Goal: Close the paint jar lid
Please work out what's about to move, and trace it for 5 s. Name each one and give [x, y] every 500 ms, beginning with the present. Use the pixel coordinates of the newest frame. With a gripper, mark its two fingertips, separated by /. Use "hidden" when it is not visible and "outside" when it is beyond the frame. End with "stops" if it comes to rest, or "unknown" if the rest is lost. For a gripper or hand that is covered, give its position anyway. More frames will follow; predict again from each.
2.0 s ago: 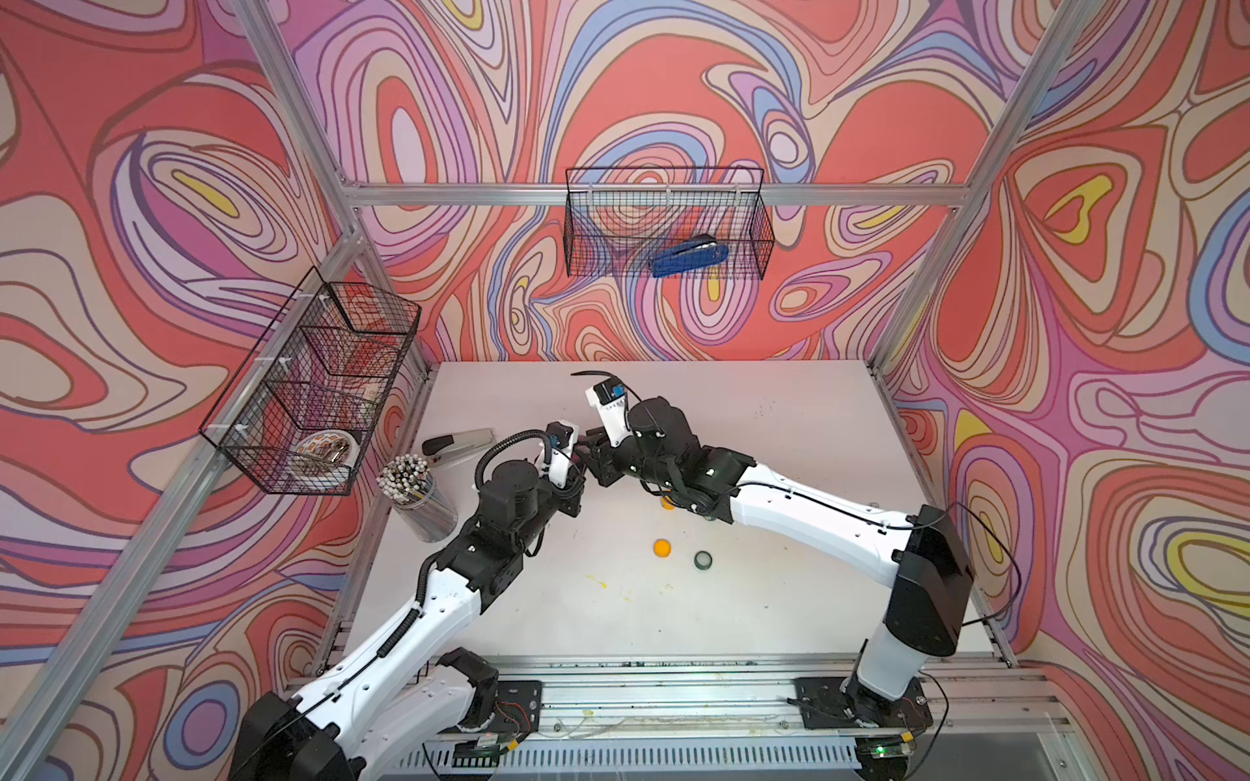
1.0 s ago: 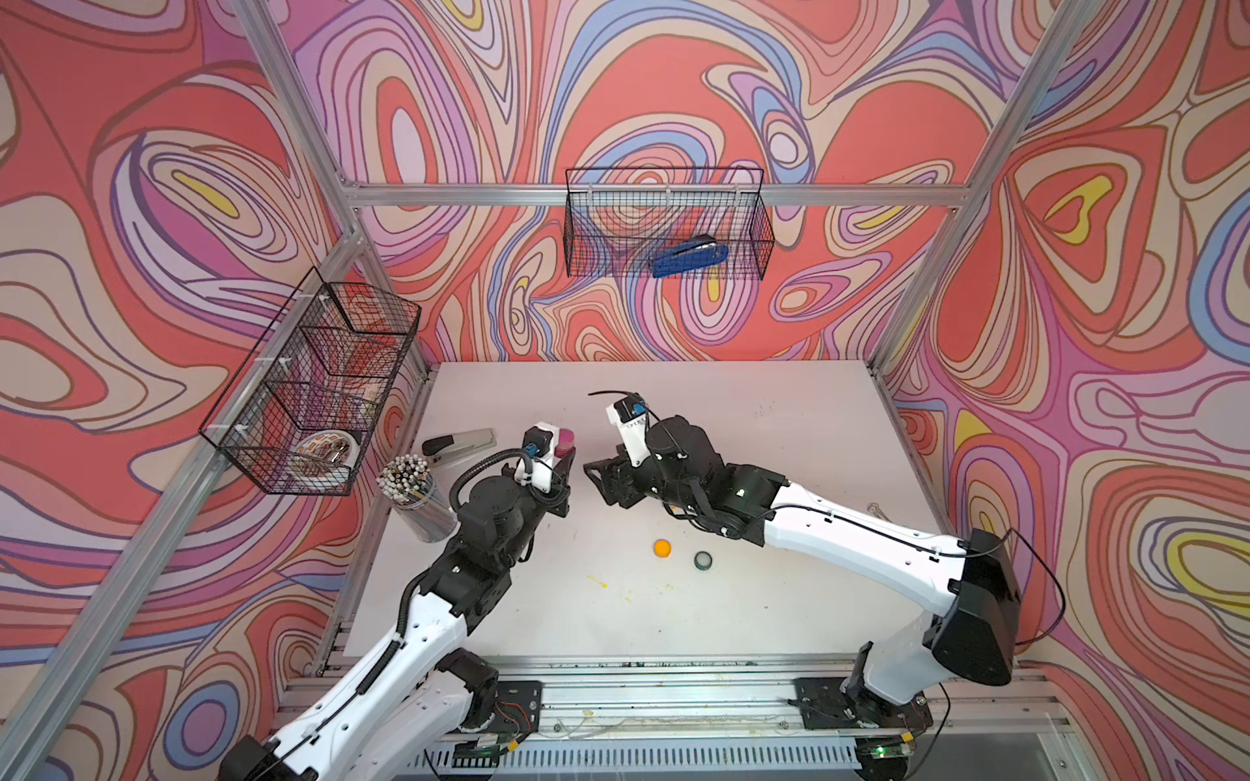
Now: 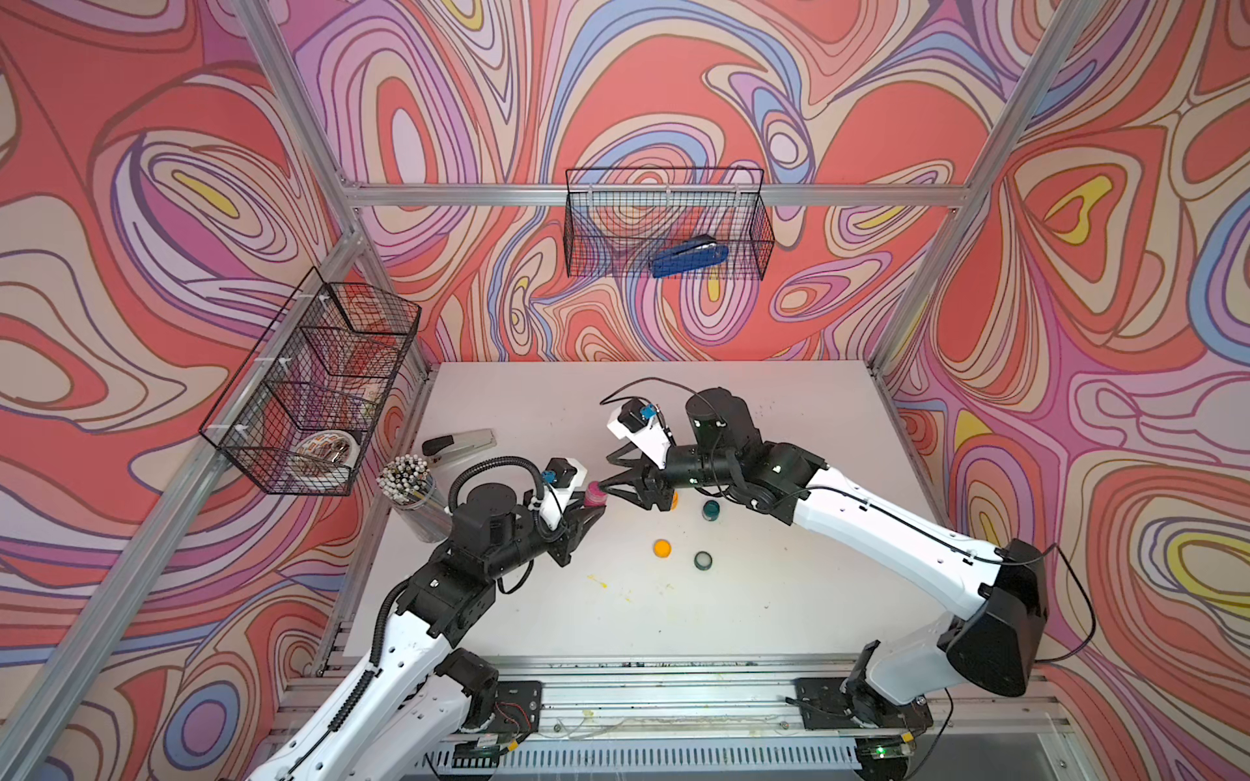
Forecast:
magenta paint jar: [590, 500] [590, 496] [588, 496] [584, 486] [579, 459] [572, 444] [571, 445] [585, 478] [594, 494] stops
magenta jar lid: [596, 496] [594, 490] [592, 490] [588, 480] [583, 453] [575, 437] [573, 438] [589, 473] [598, 490] stops
robot's left gripper: [591, 496]/[603, 507] [590, 495]/[602, 507] [590, 494]/[602, 506] [585, 480]/[598, 490] [575, 450]/[590, 458] [566, 434]/[582, 440] [554, 435]/[571, 441] [586, 479]/[599, 491] [596, 491]/[607, 504] stops
robot's right gripper: [600, 486]/[609, 461] [593, 495]/[601, 472] [593, 493]/[598, 478] [589, 481]/[595, 467] [577, 450]/[589, 440] [567, 433]/[586, 426] [588, 472]/[612, 458] [614, 468]/[628, 448] [599, 486]/[606, 464] [599, 492]/[604, 472] [599, 491]/[603, 475]

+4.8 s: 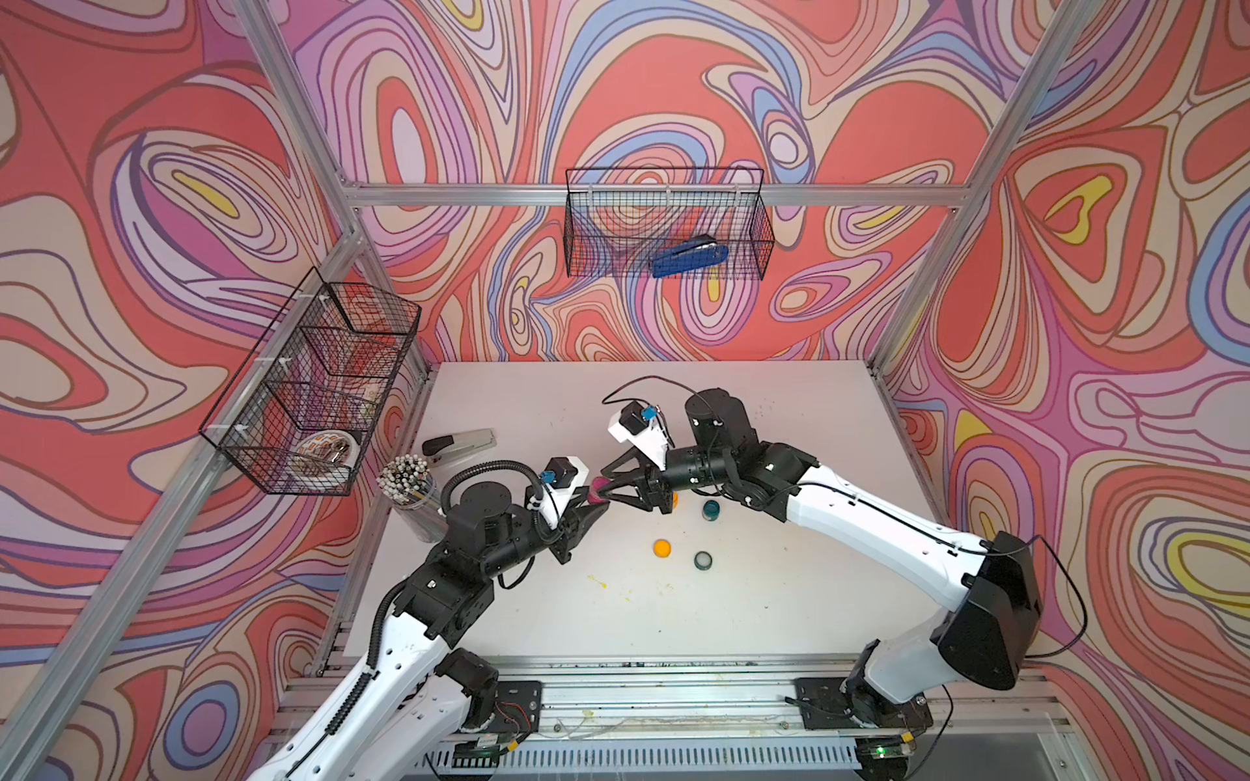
magenta paint jar: [594, 492] [594, 488] [584, 471] [578, 447] [583, 461] [588, 475] [592, 486] [594, 486] [594, 485] [592, 480] [582, 469]
magenta jar lid: [598, 486] [598, 482] [588, 465] [582, 441] [587, 456] [592, 471] [596, 482] [598, 482] [598, 480] [596, 474] [586, 463]
robot's left gripper: [596, 490]/[607, 503] [593, 487]/[605, 500] [582, 461]/[597, 471] [569, 439]/[585, 446] [555, 432]/[572, 438] [572, 467]/[586, 477] [593, 485]/[605, 498] [594, 486]/[606, 499] [595, 486]/[607, 499] [591, 481]/[603, 494] [576, 458]/[591, 468]
robot's right gripper: [599, 492]/[603, 474] [598, 488]/[603, 473] [586, 463]/[595, 452] [572, 437]/[587, 431] [585, 460]/[612, 448] [613, 462]/[635, 440] [599, 484]/[609, 460] [598, 489]/[606, 468] [600, 490]/[606, 473] [595, 485]/[602, 470] [581, 460]/[592, 450]

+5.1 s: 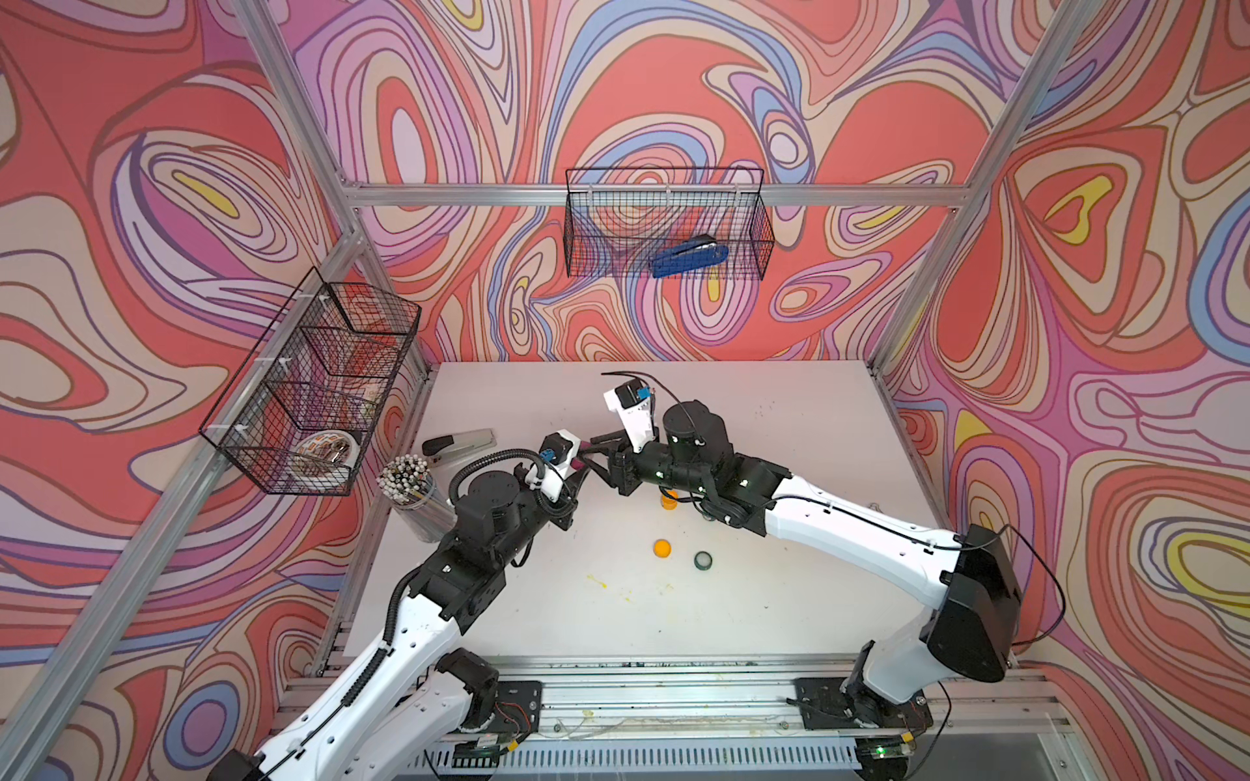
magenta paint jar: [580, 467] hidden [574, 442] [592, 478] [600, 496] [598, 496] [596, 488] [593, 477] [590, 467] [586, 449] [584, 449]
magenta jar lid: [584, 461] hidden [576, 435] [596, 473] [603, 492] [602, 492] [600, 483] [597, 472] [594, 461] [589, 443] [588, 443]
robot's left gripper: [573, 452]/[588, 462] [564, 433]/[580, 441] [553, 429]/[570, 436] [593, 478]/[605, 491] [602, 493]/[612, 507] [600, 492]/[611, 506] [596, 489]/[607, 503] [594, 483]/[606, 496] [588, 456]/[602, 468] [577, 441]/[592, 450] [572, 440]/[587, 449]
robot's right gripper: [578, 454]/[590, 446] [569, 439]/[585, 436] [594, 456]/[624, 446] [608, 472]/[630, 449] [607, 482]/[620, 453] [600, 498]/[610, 470] [600, 498]/[606, 477] [600, 490]/[606, 474] [593, 461]/[604, 450] [582, 442]/[595, 435] [601, 443]/[633, 427]

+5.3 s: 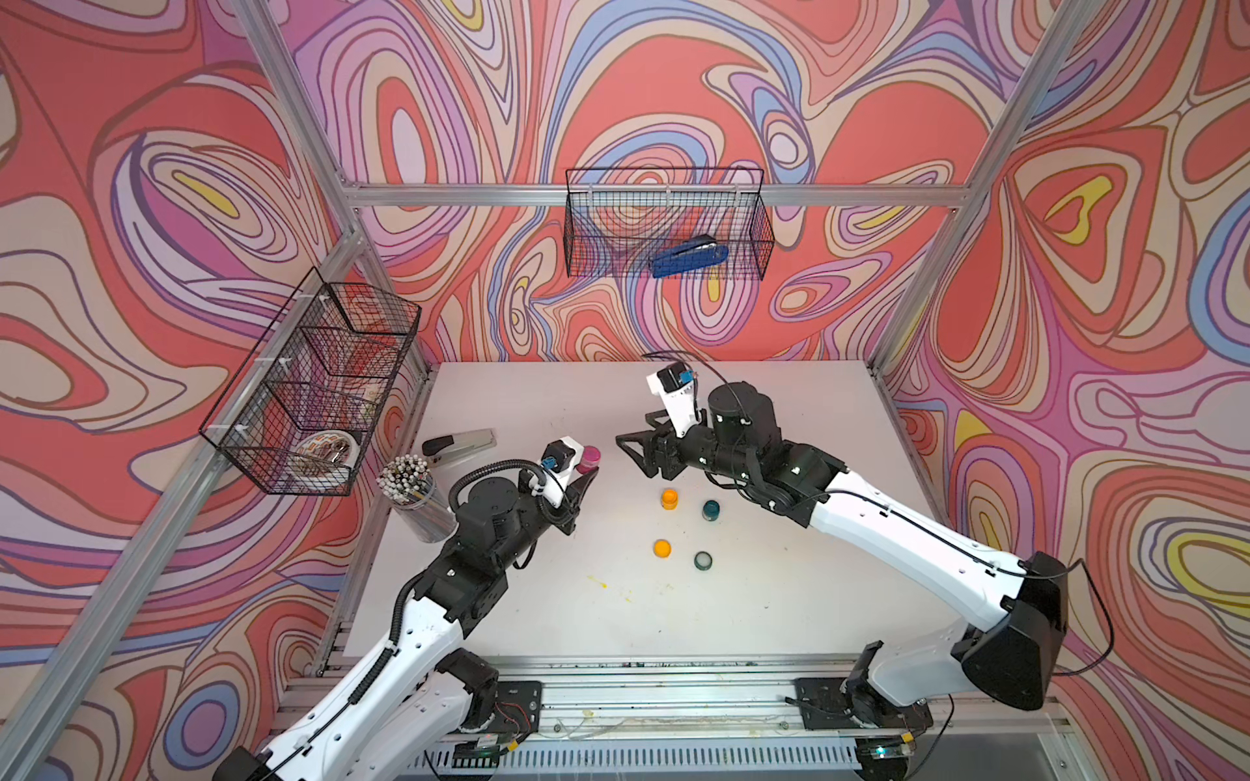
magenta paint jar: [586, 463] [589, 469] [591, 474] [594, 480] [591, 475] [592, 462] [625, 430] hidden hidden hidden hidden
magenta jar lid: [590, 457] [592, 463] [595, 469] [598, 474] [594, 470] [596, 456] [627, 424] hidden hidden hidden hidden
robot's left gripper: [581, 458]/[596, 469] [595, 479]/[607, 493] [594, 479]/[606, 492] [593, 479]/[605, 492] [586, 472]/[599, 484] [571, 454]/[596, 473] [546, 453]/[596, 483] [581, 462]/[623, 496] [567, 465]/[614, 485] stops
robot's right gripper: [617, 439]/[645, 419] [602, 476]/[616, 451] [598, 485]/[609, 464] [595, 486]/[602, 472] [589, 478]/[597, 465] [579, 465]/[591, 457] [619, 426]/[634, 420] [688, 434]/[702, 431] [690, 451]/[703, 449] stops

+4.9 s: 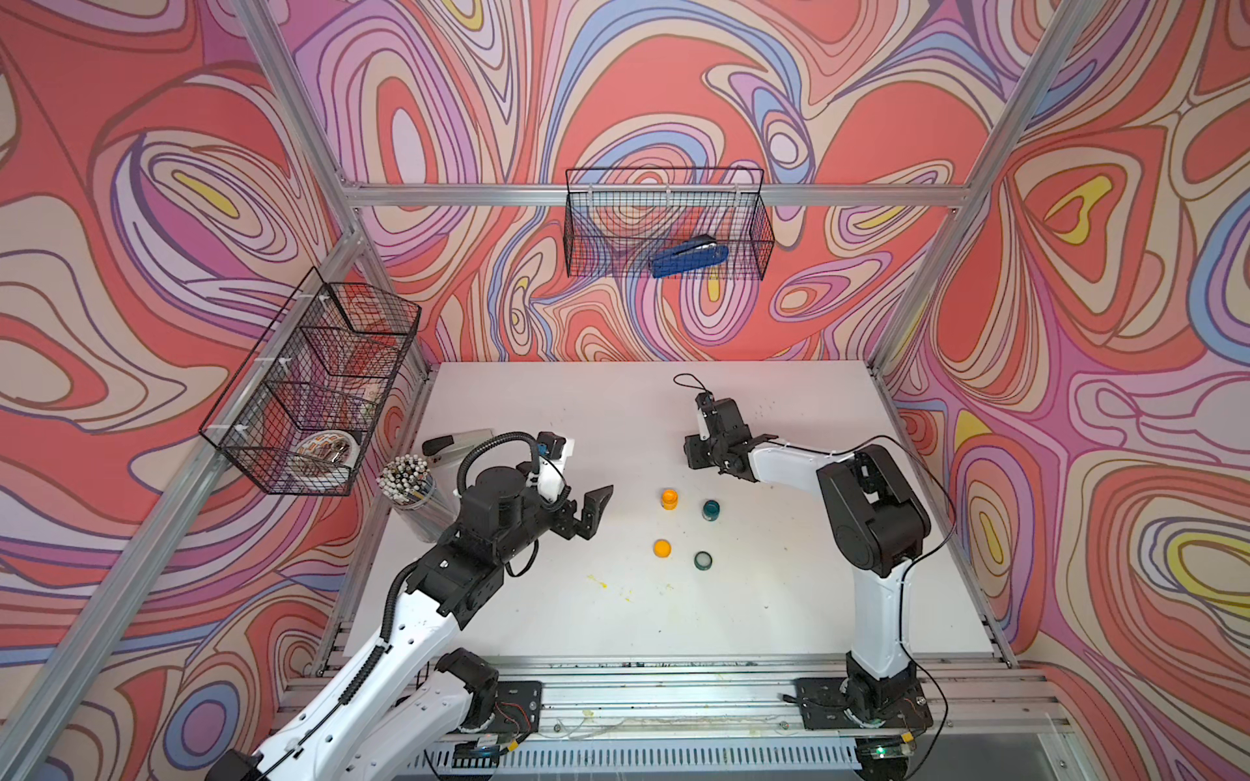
orange paint jar: [668, 500] [668, 500] [668, 500] hidden hidden hidden hidden hidden hidden [625, 488] [625, 488]
robot's left gripper: [564, 465]/[611, 488] [571, 473]/[615, 498] [551, 477]/[600, 496] [564, 495]/[603, 514] [564, 496]/[602, 516] [564, 496]/[602, 516] [564, 496]/[602, 516] [564, 496]/[602, 516] [565, 492]/[602, 513] [574, 476]/[607, 505] [583, 486]/[610, 513]
robot's right gripper: [686, 448]/[706, 445] [683, 439]/[724, 432] [693, 448]/[735, 438] [663, 500]/[696, 490] [661, 497]/[688, 489] [660, 500]/[684, 493] [661, 502]/[681, 496] [662, 500]/[677, 495] [656, 489]/[671, 484] [629, 453]/[643, 446] [620, 460]/[640, 449]

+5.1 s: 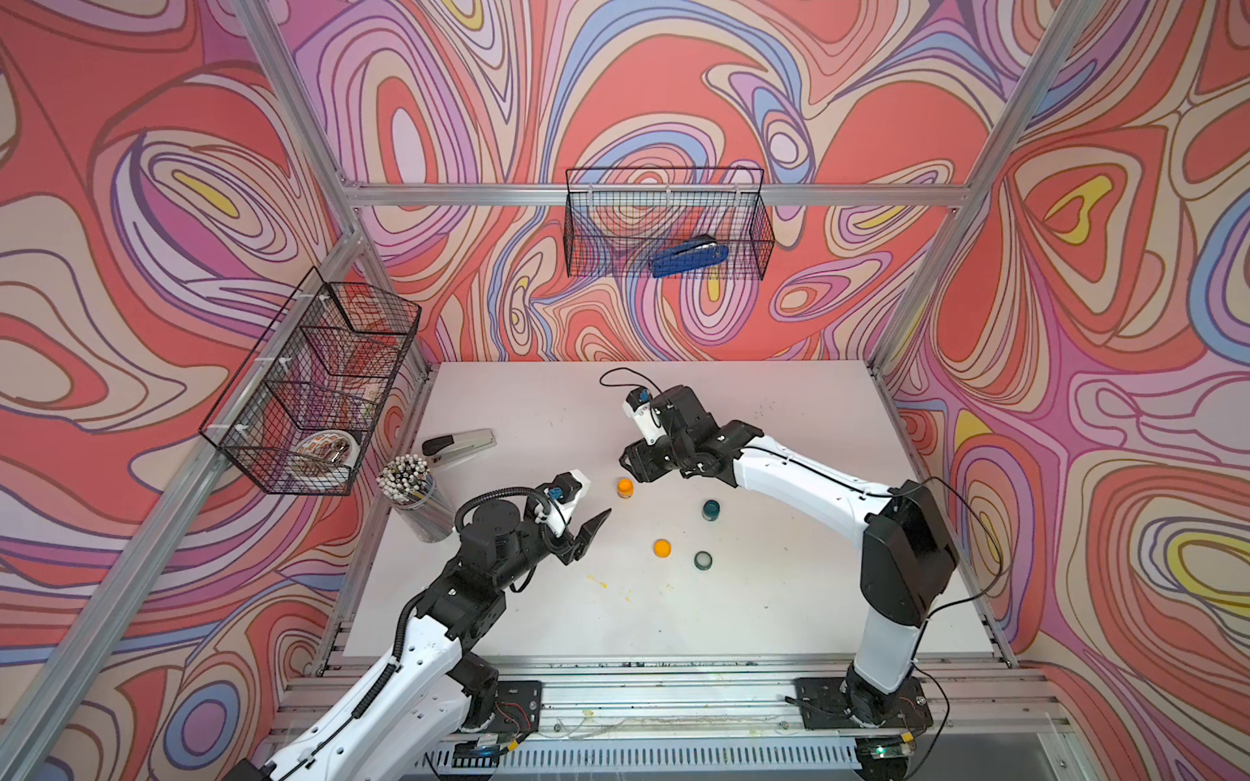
orange paint jar: [625, 488] hidden hidden hidden hidden hidden [596, 463] stops
robot's left gripper: [582, 484]/[609, 511] [559, 482]/[593, 508] [557, 484]/[592, 509] [553, 481]/[588, 505] [565, 481]/[596, 509] [579, 491]/[600, 516] [575, 471]/[600, 496] [575, 465]/[599, 486] [575, 460]/[596, 479] stops
robot's right gripper: [621, 462]/[643, 450] [612, 488]/[635, 476] [614, 486]/[634, 476] [619, 488]/[631, 483] [617, 484]/[629, 478] [597, 450]/[607, 444] [587, 462]/[595, 456] stops

